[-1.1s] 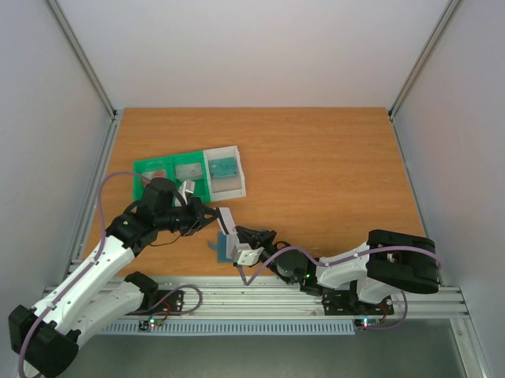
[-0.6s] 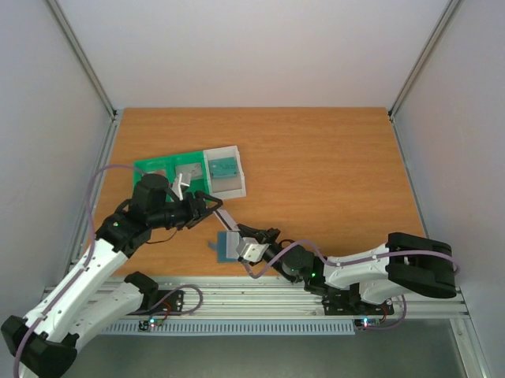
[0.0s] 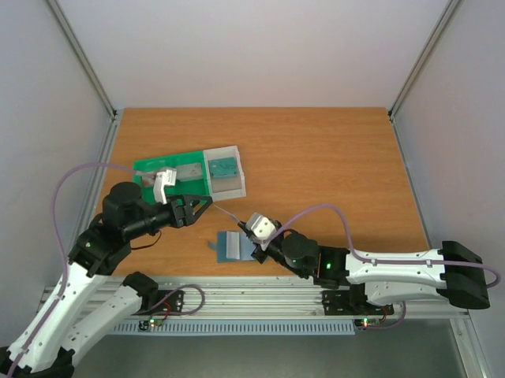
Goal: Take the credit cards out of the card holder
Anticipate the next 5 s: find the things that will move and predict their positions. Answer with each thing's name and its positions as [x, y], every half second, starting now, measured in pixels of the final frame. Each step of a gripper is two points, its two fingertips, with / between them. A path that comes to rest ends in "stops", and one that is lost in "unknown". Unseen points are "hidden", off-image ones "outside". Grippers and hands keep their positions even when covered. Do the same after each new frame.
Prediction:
white patterned credit card: [226, 213] [227, 197] [229, 195] [230, 193] [229, 189] [225, 183] [210, 174] [187, 169] stops
robot's left gripper: [201, 198]/[213, 199] [203, 201]/[213, 204] [212, 200]/[218, 200] [217, 196]/[217, 196] [218, 195]/[218, 195] [219, 192]/[219, 192] [198, 175]/[198, 175] [177, 167]/[177, 167] [179, 165]/[179, 165] [182, 161]/[182, 161] [182, 160]/[184, 159]
robot's right gripper: [238, 223]/[238, 223] [245, 201]/[245, 201] [244, 207]/[244, 207] [241, 206]/[241, 206] [242, 204]/[242, 203] [250, 217]/[257, 206] [266, 219]/[283, 199] [274, 222]/[294, 201] [278, 224]/[299, 204] [278, 226]/[299, 206] [281, 224]/[302, 204]

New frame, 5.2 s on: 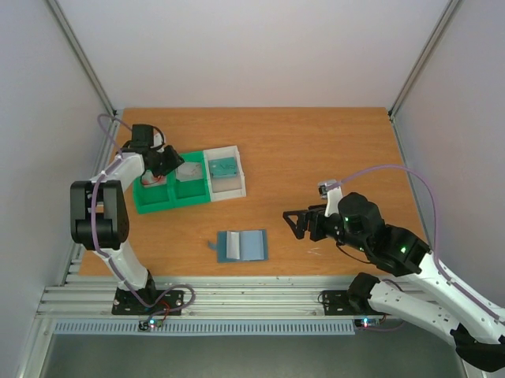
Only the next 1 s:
robot's left gripper: [178, 165]/[184, 161] [166, 165]/[186, 152] [165, 171]/[187, 161]
robot's right gripper: [283, 219]/[307, 201] [282, 216]/[308, 200] [280, 209]/[308, 197]

